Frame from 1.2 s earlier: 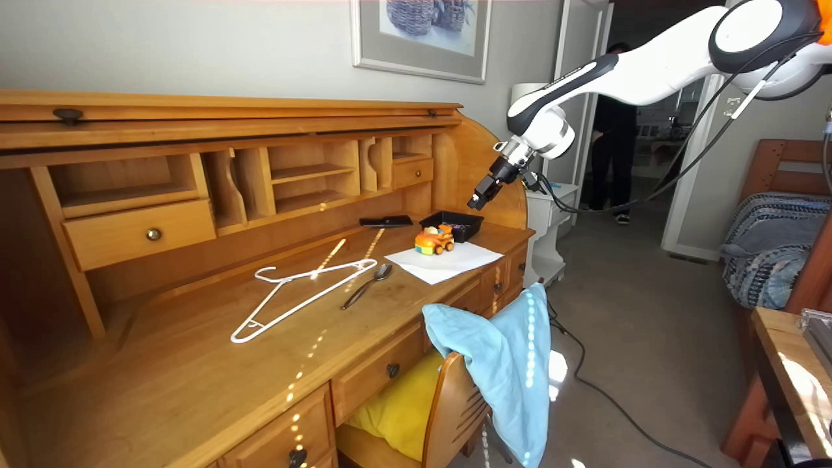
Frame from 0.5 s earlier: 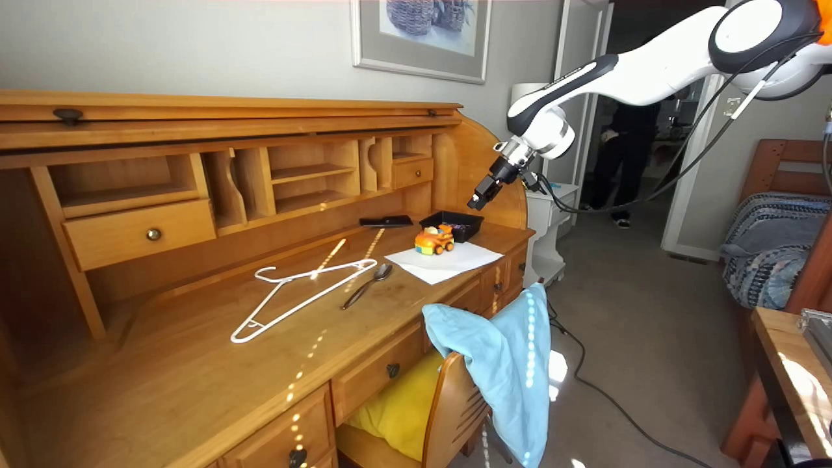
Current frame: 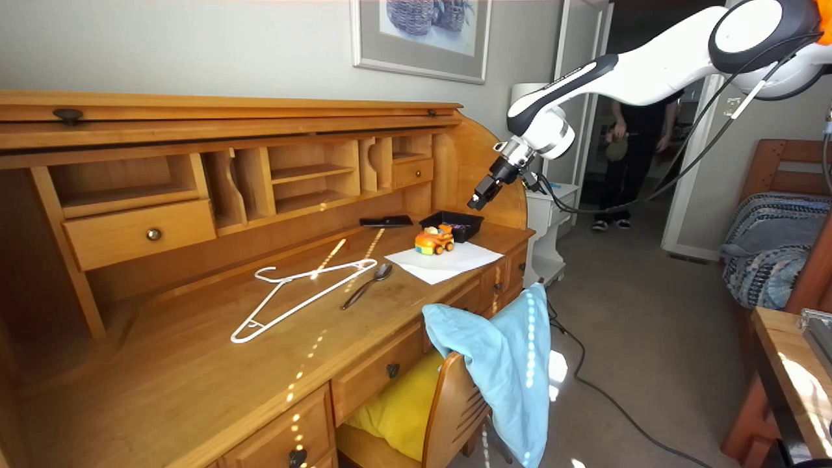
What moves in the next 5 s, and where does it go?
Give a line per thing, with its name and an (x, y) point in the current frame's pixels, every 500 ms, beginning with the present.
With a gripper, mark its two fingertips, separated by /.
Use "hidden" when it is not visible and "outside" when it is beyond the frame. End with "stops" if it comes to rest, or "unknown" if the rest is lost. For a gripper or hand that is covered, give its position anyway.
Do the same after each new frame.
gripper: (479, 211)/(472, 209) (463, 215)/(456, 213) (459, 218)/(448, 215) (460, 211)/(446, 211) (464, 208)/(447, 213) (440, 211)/(427, 213) (453, 217)/(449, 216) (461, 222)/(465, 226) (460, 222)/(466, 229) (451, 226)/(463, 239) (438, 222)/(450, 237)

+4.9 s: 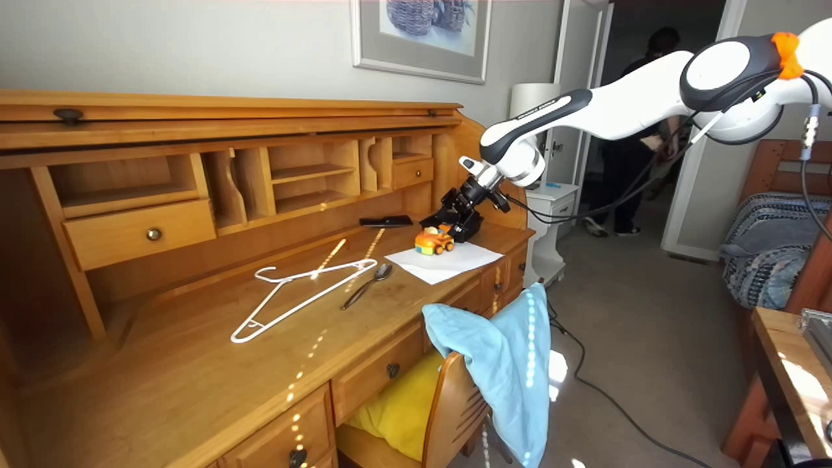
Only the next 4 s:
orange toy truck: (434, 241) (434, 241) (431, 241) (428, 237) (426, 229) (429, 206) (449, 198) (451, 217) (450, 222)
gripper: (440, 221)/(451, 236) (438, 229)/(449, 244) (436, 232)/(444, 245) (434, 233)/(440, 242) (432, 220)/(435, 228) (436, 198)/(435, 205) (458, 189)/(452, 196) (458, 215)/(453, 222) (465, 193)/(454, 204)

